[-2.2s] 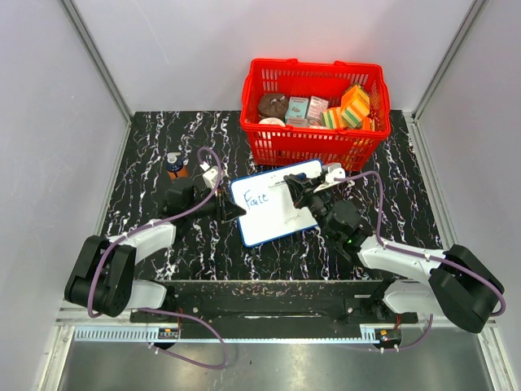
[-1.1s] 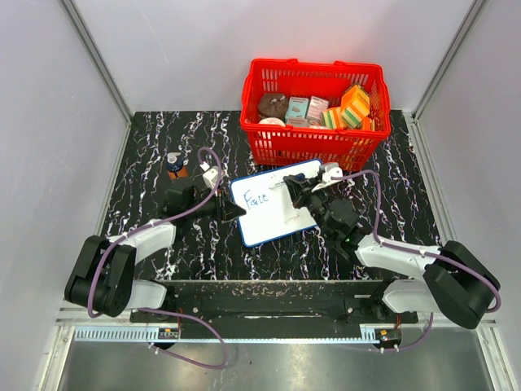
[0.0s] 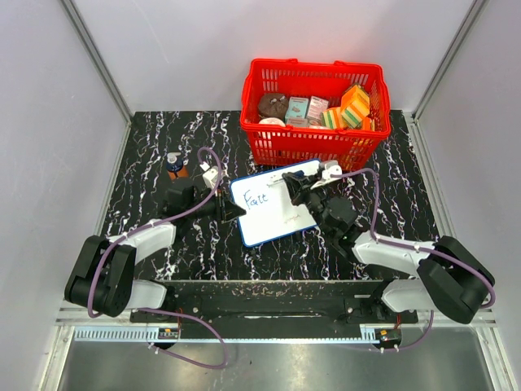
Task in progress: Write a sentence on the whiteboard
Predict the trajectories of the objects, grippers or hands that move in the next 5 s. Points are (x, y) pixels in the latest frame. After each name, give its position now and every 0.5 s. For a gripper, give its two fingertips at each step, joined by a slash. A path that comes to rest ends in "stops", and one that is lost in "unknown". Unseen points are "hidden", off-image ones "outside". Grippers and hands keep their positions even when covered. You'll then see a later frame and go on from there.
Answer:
white marker with blue cap: (287, 178) (288, 185) (289, 189) (290, 191) (290, 191) (288, 187) (289, 186) (291, 185) (294, 189) (297, 189) (300, 189)
robot's right gripper: (287, 173)/(288, 173) (289, 179)/(290, 179) (290, 185)/(291, 184) (290, 186)/(291, 185) (290, 185)/(291, 185) (290, 182)/(291, 182) (290, 179)/(291, 179) (293, 179)/(294, 178) (295, 183)/(296, 183) (296, 185)/(298, 185) (303, 183)/(305, 182)

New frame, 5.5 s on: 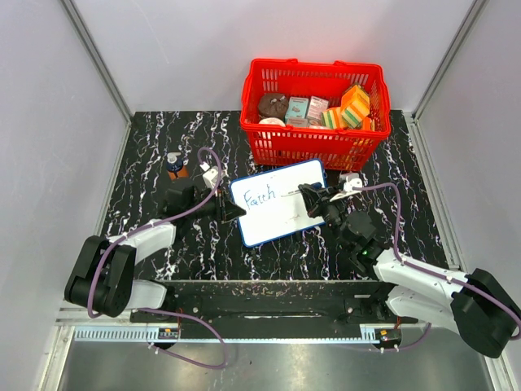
robot's right gripper: (303, 184)/(304, 184) (302, 183)/(303, 183) (304, 178)/(305, 178) (304, 176)/(305, 176) (304, 174)/(305, 174) (304, 177)/(305, 177) (306, 182)/(307, 181) (305, 179)/(306, 179) (304, 177)/(305, 177) (305, 176)/(307, 175) (307, 174)/(309, 174)

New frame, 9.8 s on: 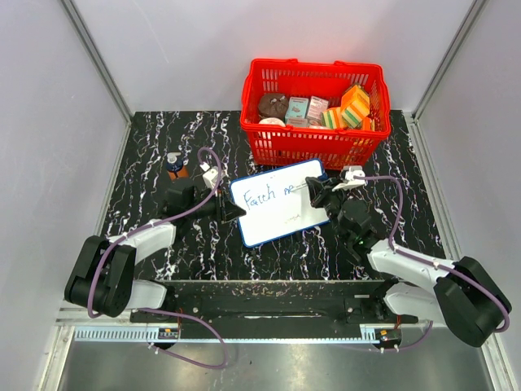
robot's right gripper: (311, 177)/(312, 177) (313, 180)/(314, 180) (314, 180)/(315, 180) (319, 175)/(320, 175) (319, 177)/(320, 177) (320, 172)/(321, 172) (316, 172)/(317, 172) (314, 171)/(315, 171) (315, 172)/(316, 172) (316, 177)/(317, 177) (318, 177)/(319, 177)

